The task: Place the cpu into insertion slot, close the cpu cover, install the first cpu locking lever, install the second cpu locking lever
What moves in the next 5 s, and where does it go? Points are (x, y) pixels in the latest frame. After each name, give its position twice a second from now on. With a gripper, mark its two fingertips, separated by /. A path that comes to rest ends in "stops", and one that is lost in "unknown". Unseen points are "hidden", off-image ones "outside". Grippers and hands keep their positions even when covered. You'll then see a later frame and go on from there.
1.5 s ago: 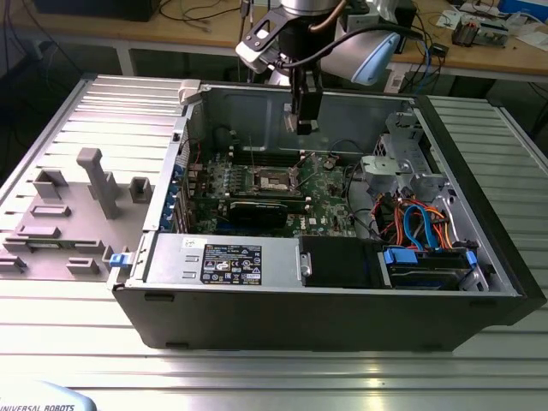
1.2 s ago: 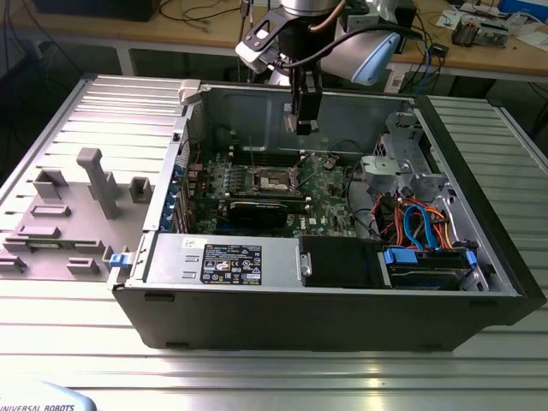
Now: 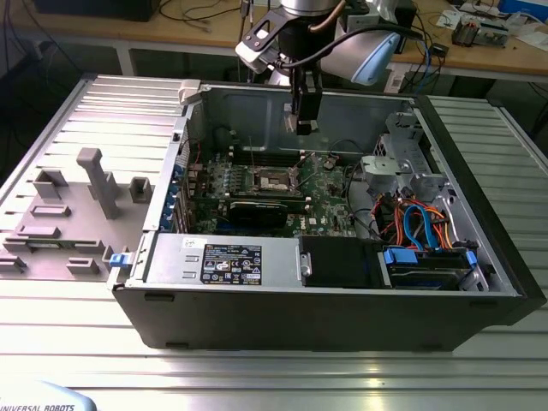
silver CPU chip: (301, 122) (301, 123) (301, 124) (300, 125) (300, 127) (300, 129) (299, 131) (299, 134) (298, 138) stops
gripper: (302, 133)/(298, 117) (302, 134)/(299, 117) (301, 135)/(298, 118) (301, 136)/(298, 119) (300, 137)/(298, 121) (300, 138)/(298, 121) (298, 140)/(298, 124) (298, 144)/(297, 128) (297, 149)/(296, 132) stops

